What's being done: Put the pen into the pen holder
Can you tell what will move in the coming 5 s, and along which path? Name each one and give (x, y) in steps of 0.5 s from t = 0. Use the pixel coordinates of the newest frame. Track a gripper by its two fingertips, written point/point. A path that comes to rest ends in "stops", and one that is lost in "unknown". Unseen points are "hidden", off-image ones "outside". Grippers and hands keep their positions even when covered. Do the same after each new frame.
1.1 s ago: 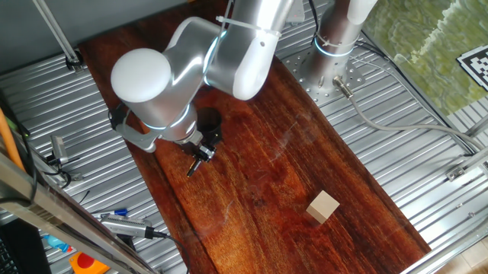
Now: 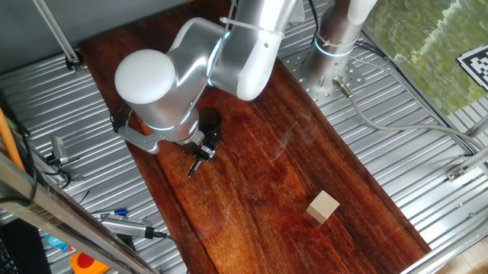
black pen with gold trim: (204, 156) (202, 145) (201, 134) (202, 122) (203, 117) (205, 113) (206, 110) (207, 108) (208, 106) stops
gripper: (203, 156)/(200, 155) (203, 146)/(200, 145) (200, 134)/(198, 133) (203, 123)/(200, 122) (206, 115)/(203, 114) (205, 113)/(203, 112) (207, 111)/(204, 110) (208, 109)/(205, 108) (209, 107)/(207, 106) stops

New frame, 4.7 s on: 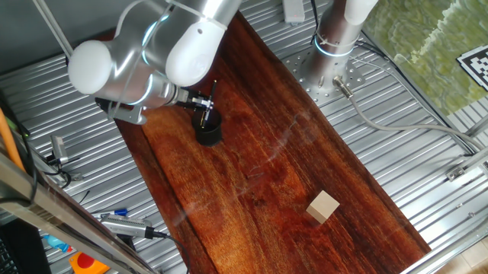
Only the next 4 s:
black pen with gold trim: (209, 104) (210, 105) (209, 107) (208, 110) (207, 118) (206, 123) stops
gripper: (209, 105)/(207, 104) (209, 106)/(207, 105) (209, 107)/(207, 107) (208, 112)/(205, 111) (209, 112)/(205, 111) (211, 113)/(201, 110) (204, 111)/(202, 110) (196, 123)/(196, 123) (191, 148)/(191, 148)

